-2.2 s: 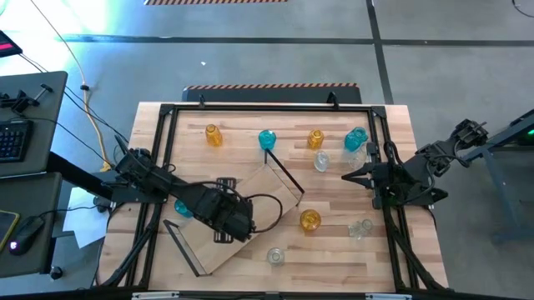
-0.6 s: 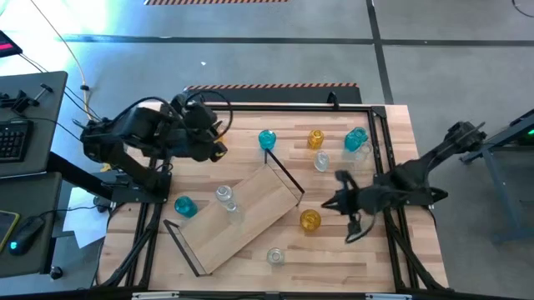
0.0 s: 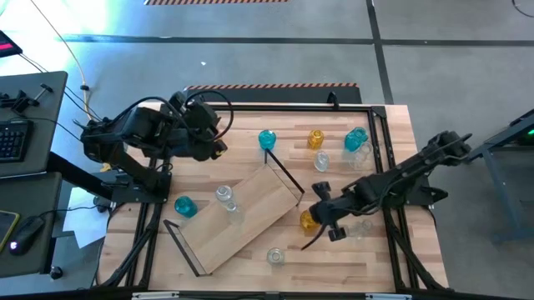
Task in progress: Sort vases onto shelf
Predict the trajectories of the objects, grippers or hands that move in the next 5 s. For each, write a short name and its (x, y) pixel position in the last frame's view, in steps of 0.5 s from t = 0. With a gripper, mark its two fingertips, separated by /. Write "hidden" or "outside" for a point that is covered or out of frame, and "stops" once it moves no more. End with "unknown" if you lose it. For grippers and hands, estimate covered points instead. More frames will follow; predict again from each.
round amber vase: (310, 220) (310, 220) (310, 220) (310, 220) (310, 221) (311, 221) (310, 220) (303, 217) (286, 202) (275, 209) (266, 215)
robot's right gripper: (313, 216)/(313, 216) (312, 227)/(312, 227) (313, 232)/(309, 220) (315, 232)/(311, 218) (314, 235)/(311, 221) (312, 228)/(311, 223) (311, 227)/(311, 224) (307, 219)/(307, 218) (292, 202)/(292, 200) (283, 211)/(282, 210) (265, 217)/(265, 216)

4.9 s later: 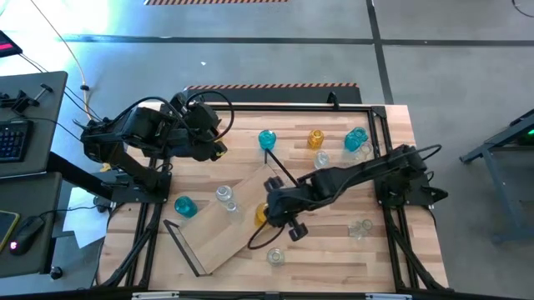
round amber vase: (266, 215) hidden hidden hidden hidden hidden hidden hidden hidden (260, 171) (260, 171)
robot's left gripper: (216, 113)/(221, 119) (216, 114)/(221, 120) (218, 121)/(222, 127) (218, 122)/(222, 128) (218, 122)/(222, 128) (218, 122)/(222, 128) (218, 122)/(222, 128) (218, 122)/(222, 128) (218, 121)/(222, 127) (215, 108)/(220, 114) (211, 101)/(216, 105)
robot's right gripper: (270, 216)/(269, 215) (263, 212)/(263, 211) (264, 194)/(263, 193) (264, 179)/(263, 178) (261, 175)/(261, 174) (262, 172)/(261, 171) (263, 175)/(260, 169) (264, 175)/(261, 168) (264, 158)/(262, 151) (294, 121)/(295, 112) (326, 104)/(328, 96)

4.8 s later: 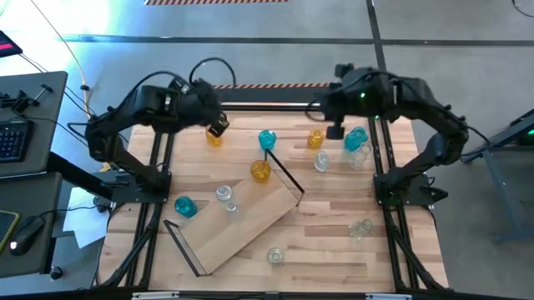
robot's left gripper: (210, 97)/(216, 102) (207, 99)/(212, 103) (217, 106)/(222, 108) (219, 111)/(223, 113) (250, 119)/(253, 123) (219, 126)/(222, 130) (215, 121)/(218, 125) (215, 131)/(220, 139) (207, 126)/(210, 137) stops
robot's right gripper: (313, 105)/(315, 96) (344, 108)/(347, 101) (364, 123)/(366, 115) (369, 110)/(373, 103) (369, 106)/(373, 100) (370, 106)/(374, 100) (370, 108)/(374, 101) stops

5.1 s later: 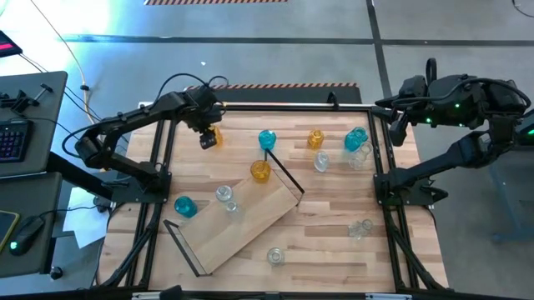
tall amber vase: (214, 136) (214, 135) (213, 135) (214, 133) (221, 125) (228, 117) (245, 134) (263, 163) (270, 184) (280, 192) (281, 189)
robot's left gripper: (211, 127)/(214, 137) (212, 126)/(216, 135) (210, 134)/(215, 142) (208, 135)/(210, 139) (210, 123)/(210, 124) (216, 108)/(216, 109) (238, 136)/(238, 137) (254, 165)/(254, 166) (258, 184)/(258, 185) (269, 196)/(269, 198) (269, 195)/(269, 196)

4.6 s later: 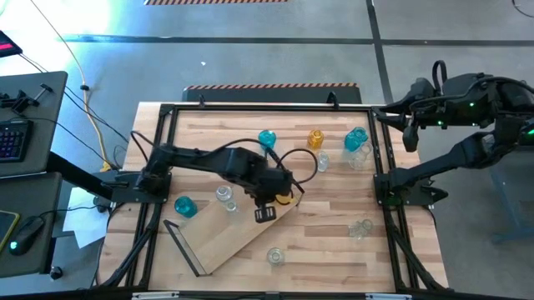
robot's left gripper: (270, 196)/(270, 197) (269, 193)/(270, 194) (273, 186)/(273, 187) (273, 192)/(273, 193) (272, 188)/(272, 189) (271, 189)/(272, 190) (273, 188)/(273, 189) (271, 190)/(272, 191) (271, 189)/(272, 193) (275, 186)/(276, 193) (271, 180)/(272, 188)

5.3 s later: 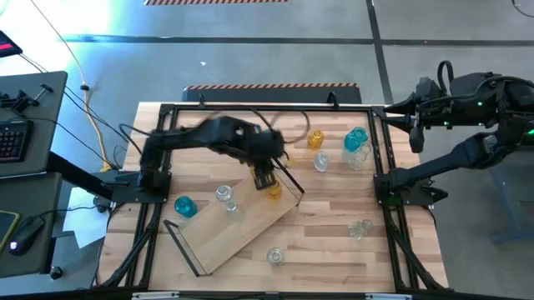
robot's left gripper: (268, 156)/(271, 165) (232, 111)/(238, 119) (213, 90)/(220, 99) (217, 99)/(223, 107) (215, 99)/(222, 107) (211, 97)/(218, 105) (214, 101)/(220, 109) stops
robot's right gripper: (379, 119)/(381, 111) (338, 123)/(340, 115) (308, 113)/(311, 107) (309, 110)/(312, 104) (341, 98)/(346, 94) (354, 126)/(358, 124) (361, 133)/(367, 131) stops

